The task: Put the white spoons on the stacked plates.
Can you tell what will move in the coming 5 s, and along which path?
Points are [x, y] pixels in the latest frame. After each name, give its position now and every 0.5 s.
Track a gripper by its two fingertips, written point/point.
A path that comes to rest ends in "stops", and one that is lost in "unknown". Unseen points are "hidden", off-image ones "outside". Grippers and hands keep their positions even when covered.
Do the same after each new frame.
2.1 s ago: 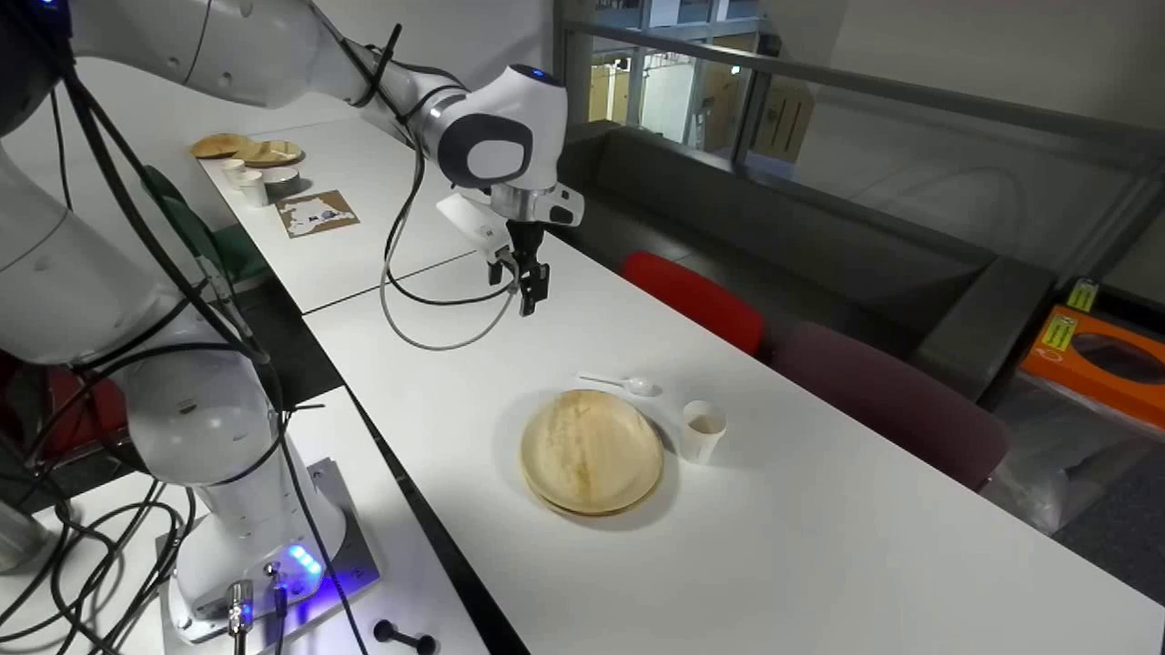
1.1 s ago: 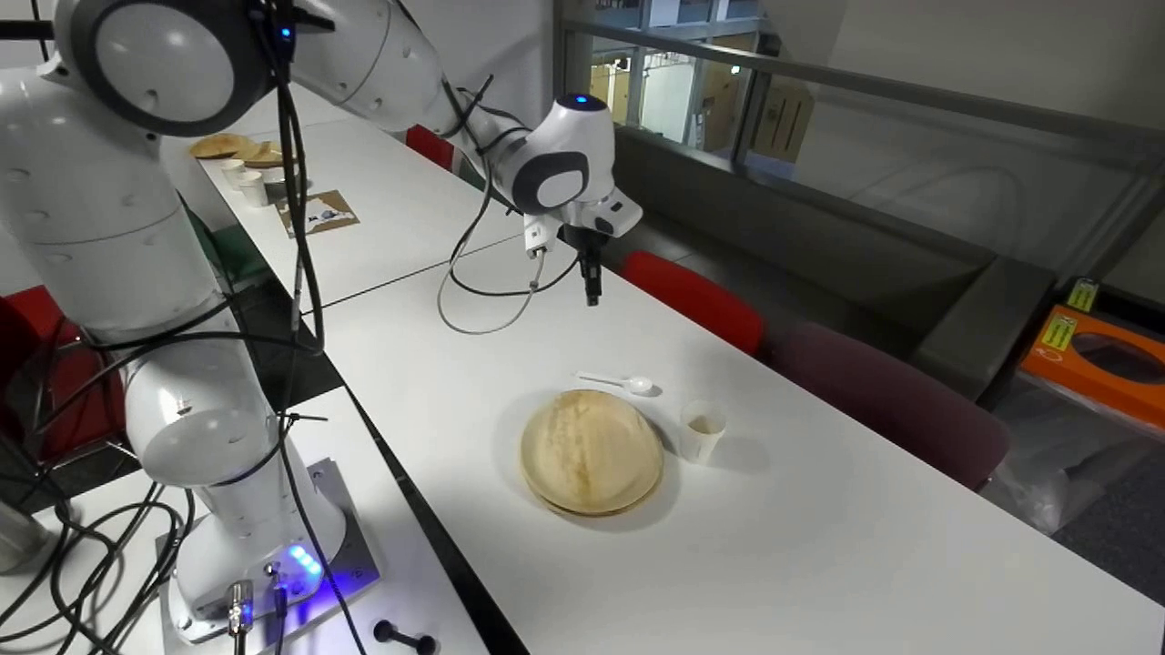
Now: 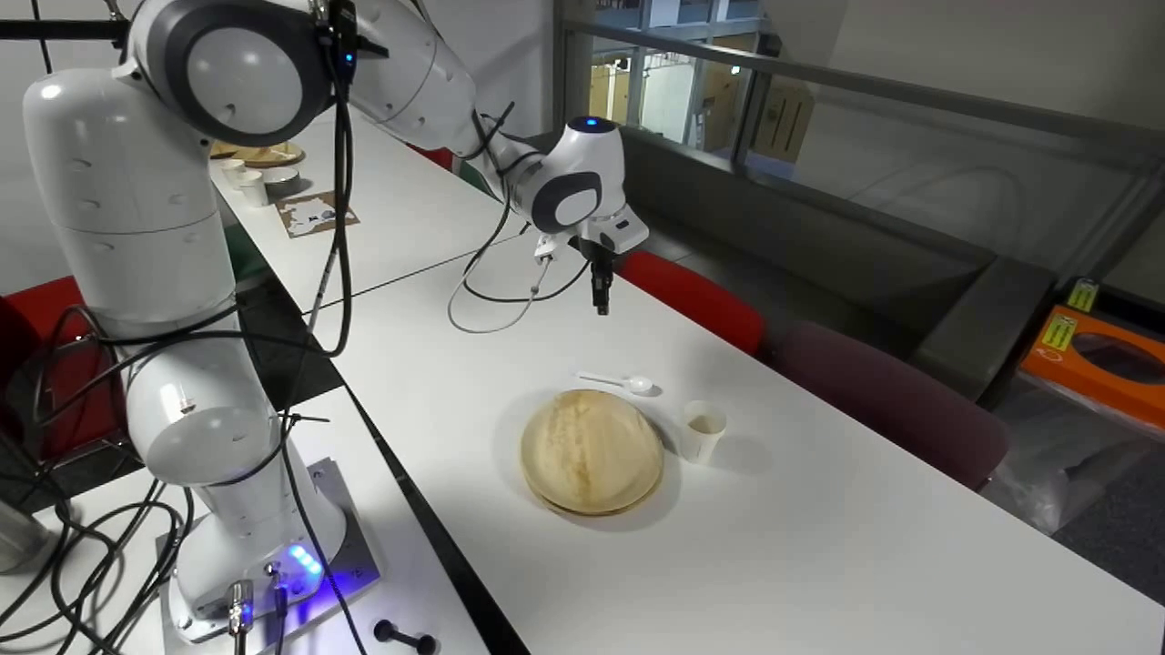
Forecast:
gripper: [605, 314]/[608, 283] [595, 342]/[602, 313] [609, 364]/[619, 336] [613, 376]/[623, 349] [608, 381]/[617, 355] [608, 386]/[616, 361] [611, 386]/[616, 371] stops

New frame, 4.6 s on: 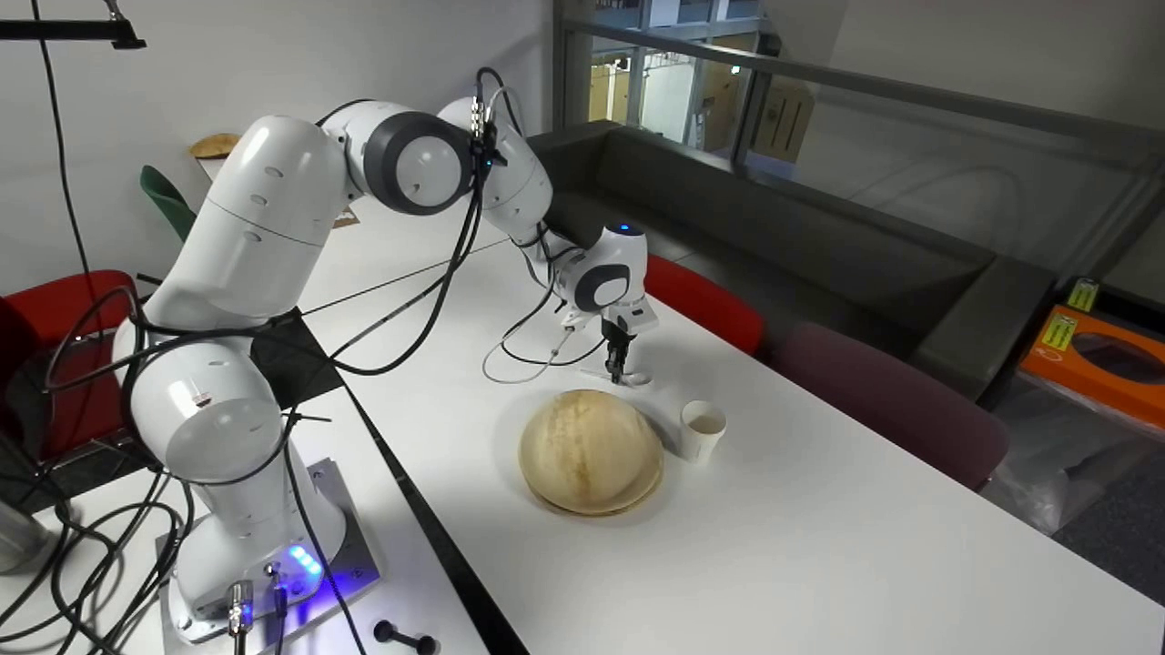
white plastic spoons: [621, 377] [621, 376] [626, 366] [619, 358] [610, 367] [599, 388] [593, 407] [602, 417] stops
gripper: [617, 383]/[618, 379] [618, 382]/[619, 378] [623, 368]/[624, 365] [619, 359]/[620, 357] [610, 367]/[611, 364] [593, 399]/[595, 395] [587, 412]/[588, 408] [598, 420]/[599, 417] stops

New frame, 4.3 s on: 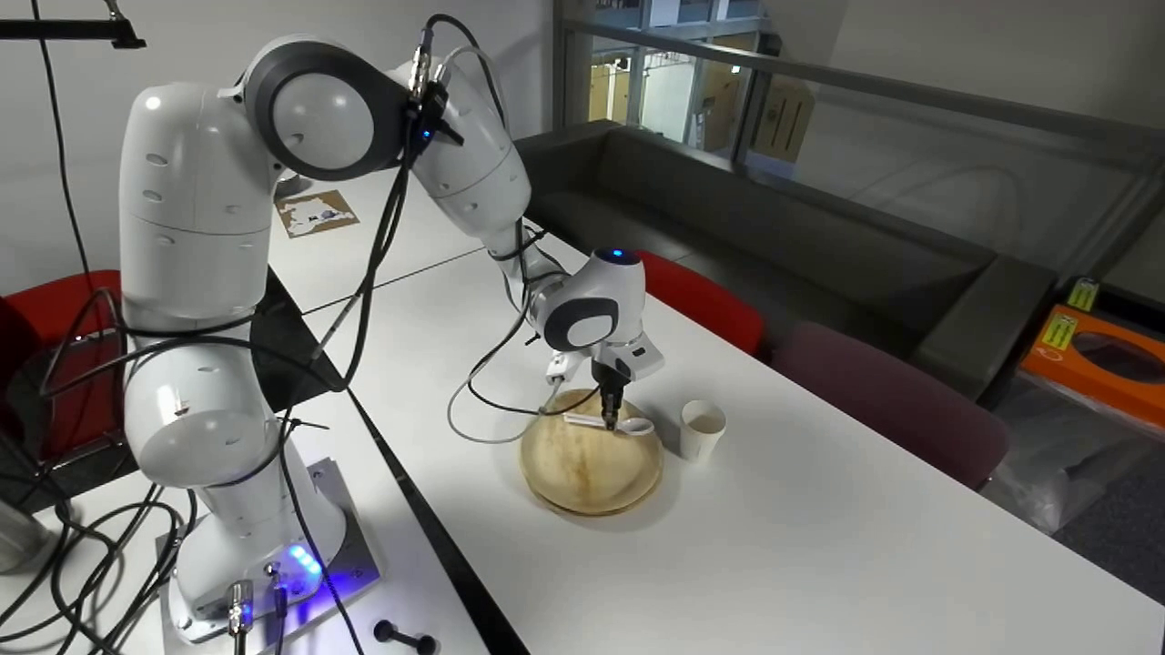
gripper: [612, 429]/[612, 425] [607, 424]/[607, 420] [604, 420]/[604, 416] [602, 423]/[603, 419] [599, 426]/[599, 422] [599, 428]/[599, 421] [599, 429]/[599, 420] [599, 431]/[599, 417] [599, 431]/[599, 415] [600, 424]/[599, 409] [604, 391]/[601, 374]

